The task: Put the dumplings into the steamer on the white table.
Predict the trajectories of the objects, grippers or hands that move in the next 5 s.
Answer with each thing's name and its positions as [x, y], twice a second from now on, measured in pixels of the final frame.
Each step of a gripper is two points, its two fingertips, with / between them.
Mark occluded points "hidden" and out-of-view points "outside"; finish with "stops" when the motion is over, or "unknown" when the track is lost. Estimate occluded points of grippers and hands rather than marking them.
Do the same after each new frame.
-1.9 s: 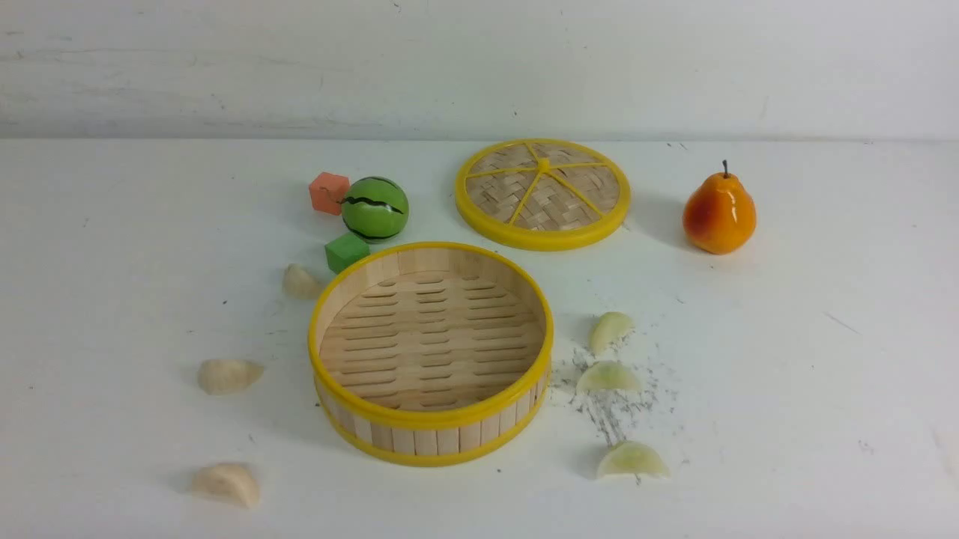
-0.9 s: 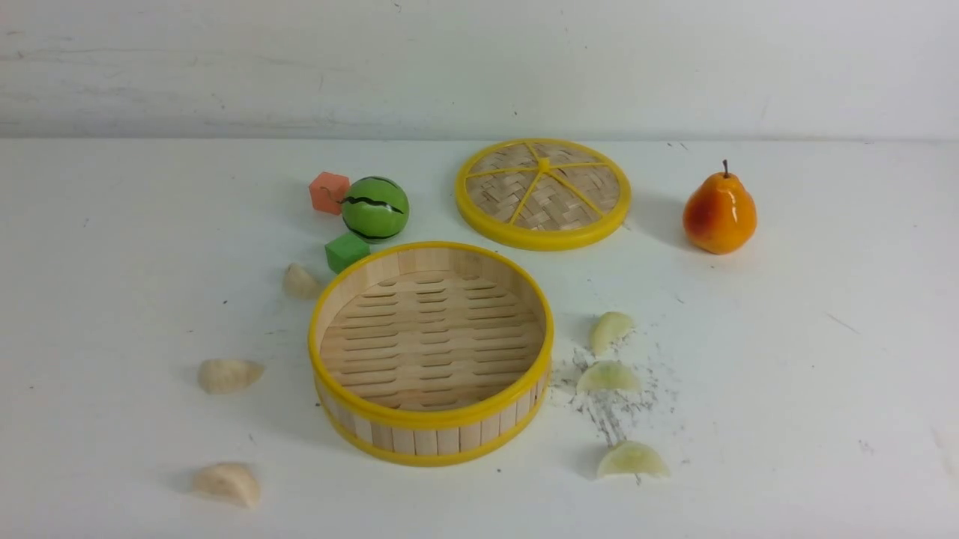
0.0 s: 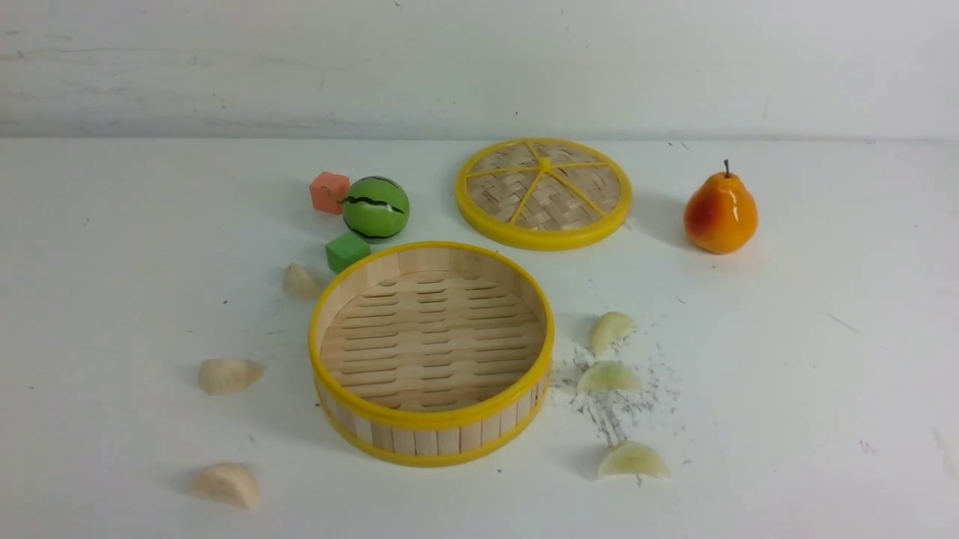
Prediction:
white dumpling: [301, 280] [301, 280] [301, 280] [301, 280] [299, 278] [288, 269] [277, 259] [325, 284] [373, 309] [402, 323] [402, 323]
robot's left gripper: outside outside [66, 294]/[66, 294] [218, 267]/[245, 255] [256, 255]/[297, 236] [293, 283]/[318, 273] [279, 253]/[297, 249] [407, 290]/[424, 289] [376, 312]/[417, 306] [151, 253]/[185, 244] [193, 392]/[243, 354]
robot's right gripper: outside outside outside [891, 518]/[893, 517] [891, 510]/[893, 509] [896, 505]/[898, 504] [894, 505]/[896, 504] [892, 504]/[895, 502] [889, 509]/[893, 508] [883, 507]/[887, 505] [879, 498]/[885, 496]

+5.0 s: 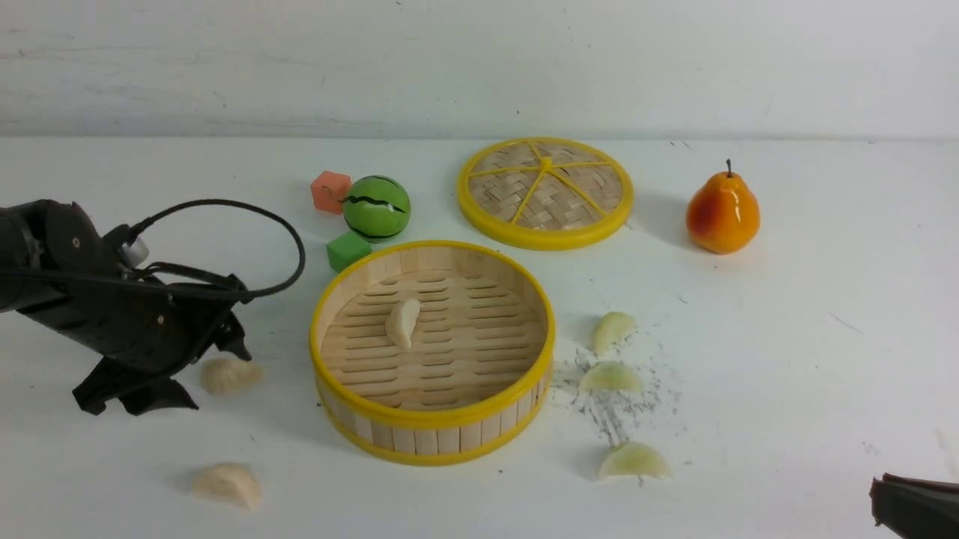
white dumpling: [229, 376] [229, 376] [211, 381] [191, 379] [280, 333] [439, 300] [450, 325] stops
robot's left gripper: [193, 392]/[243, 354] [197, 397]/[243, 360] [197, 383]/[212, 376] [188, 393]/[224, 379] [249, 294]/[270, 288] [455, 299]/[474, 296] [435, 341]/[479, 335] [258, 282]/[308, 285] [209, 446]/[260, 416] [220, 500]/[278, 460] [249, 446]/[278, 439]
robot's right gripper: [879, 498]/[885, 496] [877, 499]/[883, 498] [873, 510]/[880, 508] [871, 509]/[878, 507] [871, 509]/[878, 507] [870, 509]/[877, 507] [870, 509]/[877, 507] [869, 510]/[876, 508] [866, 509]/[875, 506] [848, 521]/[858, 516] [848, 520]/[859, 515]

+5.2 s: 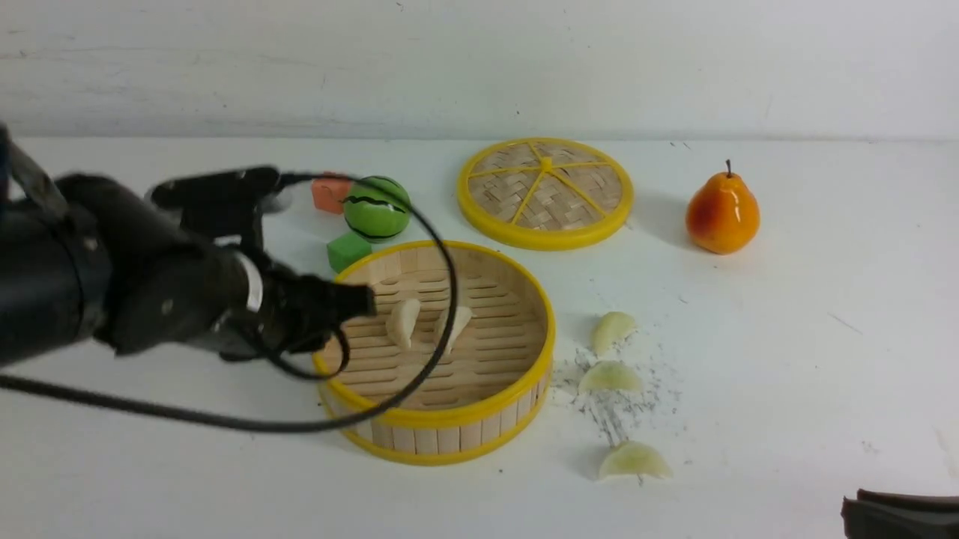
white dumpling: hidden [473, 303] [489, 329] [491, 332] [491, 332] [491, 332] [491, 332] [491, 332] hidden [491, 332] [491, 332]
pale green dumpling: [632, 461] [632, 461] [632, 461] [632, 461] [632, 461] [632, 461] [631, 445] [412, 362] [410, 390] stops
robot's left gripper: [293, 345]/[323, 341] [477, 306]/[504, 305] [487, 332]/[520, 330] [449, 202]/[475, 204] [224, 238]/[224, 238] outside outside outside outside outside outside
robot's right gripper: [848, 519]/[860, 513] [855, 519]/[867, 512] [854, 520]/[866, 514] outside [690, 507]/[711, 476] [622, 472]/[638, 432] [617, 465]/[632, 449] [391, 351]/[414, 344] [377, 368]/[430, 357] [597, 297]/[641, 264] [601, 398]/[629, 371]

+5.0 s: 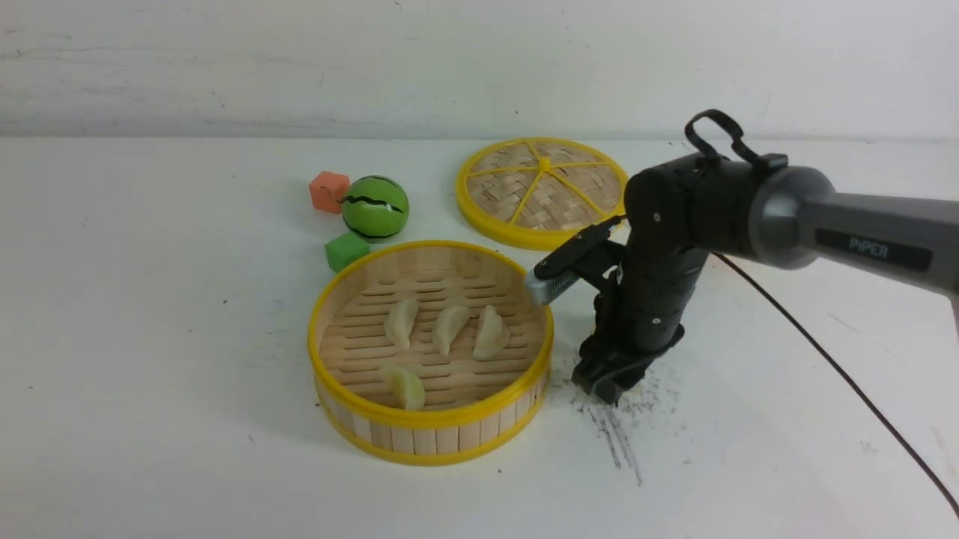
pale green dumpling: [608, 377] [626, 325] [490, 311] [434, 383] stops
pale green dumpling: hidden [611, 331] [611, 331] [611, 331] [611, 331] [611, 332] [611, 333] [611, 333] [605, 334] [568, 323] [495, 340]
robot's right gripper: [601, 398]/[629, 371] [638, 351]/[650, 342] [487, 340]/[502, 333] [447, 401]/[463, 397] [441, 380]/[485, 366] [606, 275]/[651, 268] [583, 309]/[623, 314] [601, 322]/[634, 322] [583, 330]/[630, 337] [593, 336]/[617, 335] [450, 347]/[473, 340]

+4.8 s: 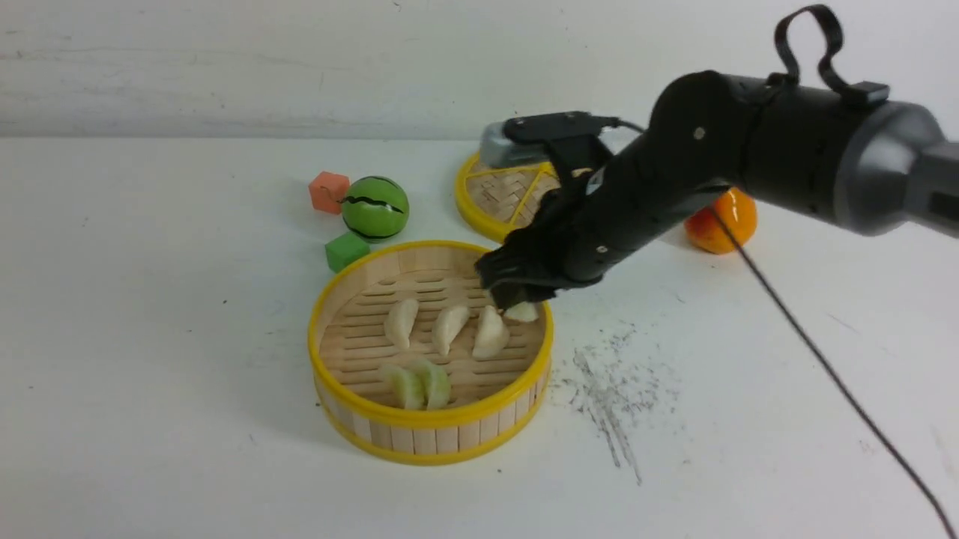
pale green dumpling: [520, 305] [469, 374] stops
robot's right gripper: [511, 294]/[535, 287] [445, 371]/[480, 361] [547, 207]/[567, 198] [873, 333]/[874, 332] outside outside outside stops

